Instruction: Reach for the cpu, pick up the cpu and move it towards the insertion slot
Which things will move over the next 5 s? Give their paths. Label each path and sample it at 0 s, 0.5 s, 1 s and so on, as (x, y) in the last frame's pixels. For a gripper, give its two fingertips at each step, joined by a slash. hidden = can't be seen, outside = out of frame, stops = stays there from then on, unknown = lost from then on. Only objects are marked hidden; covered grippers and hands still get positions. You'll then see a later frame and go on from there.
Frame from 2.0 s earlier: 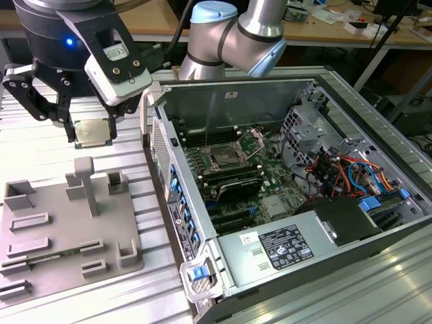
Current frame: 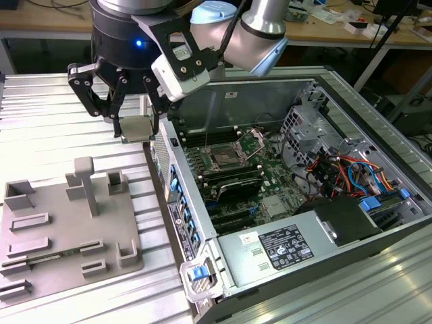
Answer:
square silver CPU chip: (136, 129) (140, 128) (145, 126) (149, 125) (152, 124) (156, 123) (159, 123) (164, 122) (169, 121) (173, 121) (176, 120)
gripper: (153, 130)/(121, 134) (155, 130)/(123, 133) (160, 128)/(129, 131) (164, 126)/(133, 129) (170, 124)/(140, 127) (173, 123)/(143, 127) (173, 123)/(144, 127) (178, 123)/(149, 126) (182, 122)/(153, 125) (186, 122)/(158, 125) (189, 122)/(160, 125)

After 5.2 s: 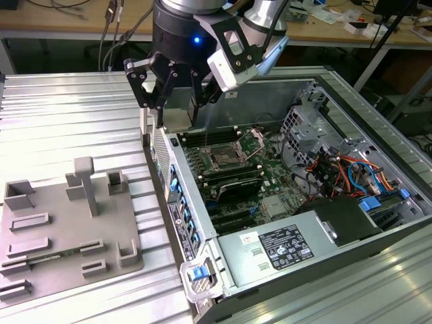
square silver CPU chip: (177, 120) (179, 119) (182, 118) (187, 118) (192, 117) (198, 116) (202, 116) (204, 116) (204, 116) (205, 115) (209, 115)
gripper: (190, 121)/(161, 124) (191, 120)/(163, 123) (194, 119)/(167, 121) (199, 118)/(172, 121) (205, 117)/(179, 120) (209, 117)/(183, 119) (214, 116)/(188, 119) (215, 116)/(190, 119) (215, 116)/(190, 119) (216, 116)/(190, 119) (220, 115)/(194, 118)

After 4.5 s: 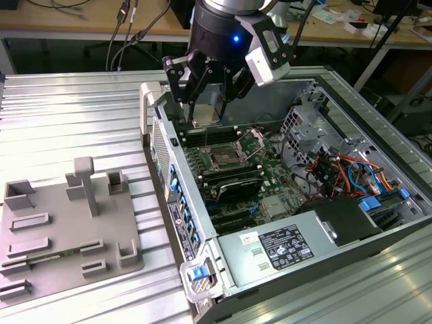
square silver CPU chip: (205, 115) (209, 115) (213, 115) (217, 114) (220, 112) (223, 110) (223, 110) (223, 110) (223, 109) (229, 107) (236, 105)
gripper: (216, 116)/(190, 119) (220, 115)/(194, 118) (224, 115)/(199, 117) (228, 114)/(203, 116) (232, 112)/(207, 115) (233, 111)/(209, 113) (233, 110)/(209, 112) (233, 110)/(209, 112) (233, 109)/(209, 112) (234, 108)/(210, 111) (239, 104)/(216, 107)

